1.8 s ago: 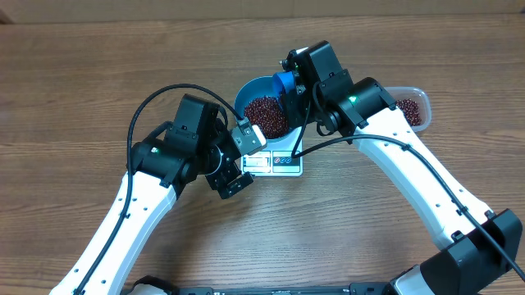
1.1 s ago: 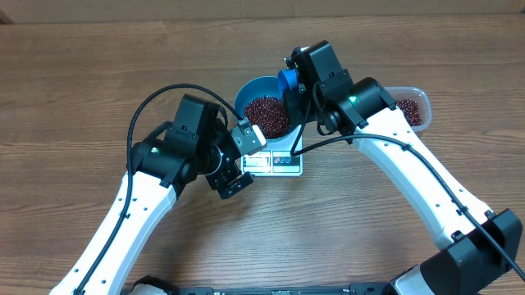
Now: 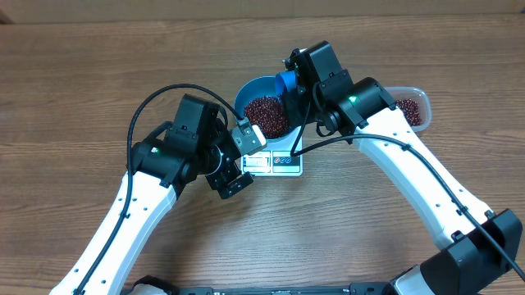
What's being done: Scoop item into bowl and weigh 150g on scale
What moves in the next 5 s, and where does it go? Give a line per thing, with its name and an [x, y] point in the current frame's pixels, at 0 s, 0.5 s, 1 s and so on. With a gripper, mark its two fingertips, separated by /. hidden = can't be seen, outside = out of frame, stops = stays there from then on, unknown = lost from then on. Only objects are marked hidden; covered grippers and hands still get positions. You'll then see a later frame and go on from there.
blue plastic scoop: [290, 87] [290, 87] [290, 87] [290, 88] [290, 88] [291, 90] [290, 89] [295, 87] [302, 84] [342, 77] [385, 85]
robot's right gripper: [295, 103]/[295, 103] [295, 103]/[295, 103] [295, 103]/[295, 103] [295, 103]/[295, 103] [295, 104]/[295, 104] [296, 106]/[296, 106] [296, 105]/[296, 105] [293, 107]/[293, 107] [303, 95]/[303, 95] [348, 78]/[348, 78] [393, 95]/[393, 95]

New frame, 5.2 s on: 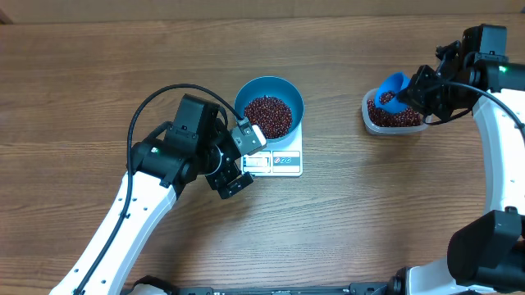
blue plastic scoop: [398, 93] [423, 103] [418, 106] [421, 107] hidden hidden [369, 88] [330, 75] [293, 86] [290, 92] [287, 96]
robot's right gripper: [399, 97]/[399, 97] [423, 102]/[423, 102] [417, 104]/[417, 104] [424, 105]/[424, 105] [414, 103]/[414, 103] [415, 102]/[415, 102] [368, 91]/[368, 91] [325, 86]/[325, 86] [298, 98]/[298, 98] [294, 104]/[294, 104] [289, 104]/[289, 104]

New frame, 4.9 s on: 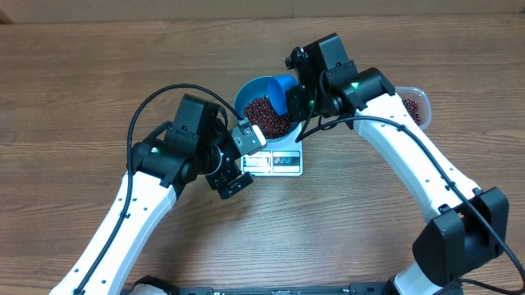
blue plastic scoop: [287, 95] [285, 98] [283, 101] [280, 103] [275, 106] [270, 108] [275, 103] [280, 95] [286, 87] [289, 90] [326, 74]
robot's right gripper: [290, 103]/[290, 103] [283, 108]/[283, 108] [287, 110]/[287, 110] [282, 113]/[282, 113] [279, 116]/[279, 116] [275, 117]/[275, 117] [281, 107]/[281, 107] [286, 102]/[286, 102] [292, 96]/[292, 96] [294, 97]/[294, 97] [318, 81]/[318, 81]

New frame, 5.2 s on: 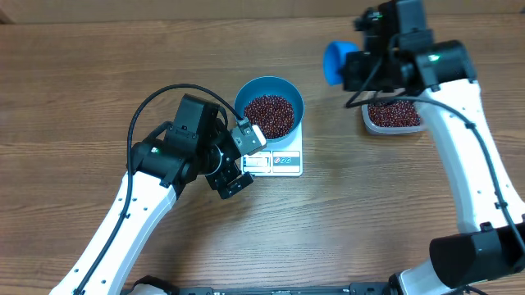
blue plastic scoop: [345, 65] [404, 66] [426, 85] [435, 97] hidden [418, 99] [402, 95] [394, 104] [394, 109] [393, 113] [393, 116]
robot's right gripper: [348, 74]/[348, 74] [406, 75]/[406, 75] [429, 93]/[429, 93] [432, 99]/[432, 99] [422, 100]/[422, 100] [415, 99]/[415, 99] [401, 87]/[401, 87] [390, 97]/[390, 97] [380, 101]/[389, 112] [377, 107]/[400, 133] [391, 93]/[418, 125]

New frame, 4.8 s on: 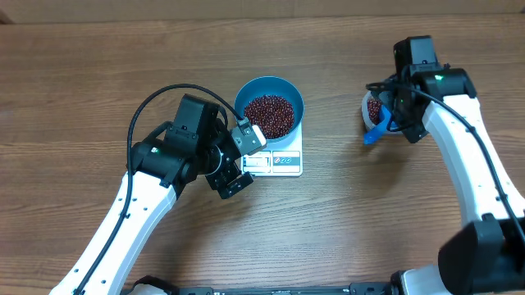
robot's left gripper: [230, 140]/[250, 178] [230, 140]/[250, 178] [230, 140]/[250, 178] [230, 140]/[250, 178] [230, 140]/[250, 178] [230, 140]/[250, 178] [228, 142]/[248, 180] [224, 155]/[245, 194] [208, 154]/[240, 187] [162, 157]/[208, 175] [149, 170]/[193, 173]
robot's right gripper: [386, 98]/[411, 128] [392, 93]/[429, 121] [389, 102]/[432, 119] stops

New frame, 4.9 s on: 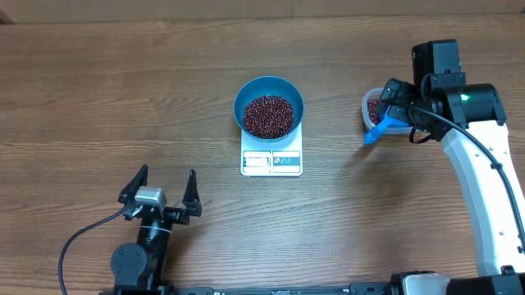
robot's left gripper: [148, 166]/[192, 171] [148, 172]/[191, 174] [141, 173]/[185, 173] stops
robot's right gripper: [388, 102]/[432, 119] [388, 102]/[432, 119] [388, 102]/[432, 119] [388, 102]/[432, 119] [388, 102]/[432, 119] [388, 102]/[432, 119] [390, 59]/[436, 73] [399, 65]/[446, 75] [395, 124]/[439, 129] [390, 154]/[432, 158] [385, 162]/[427, 165]

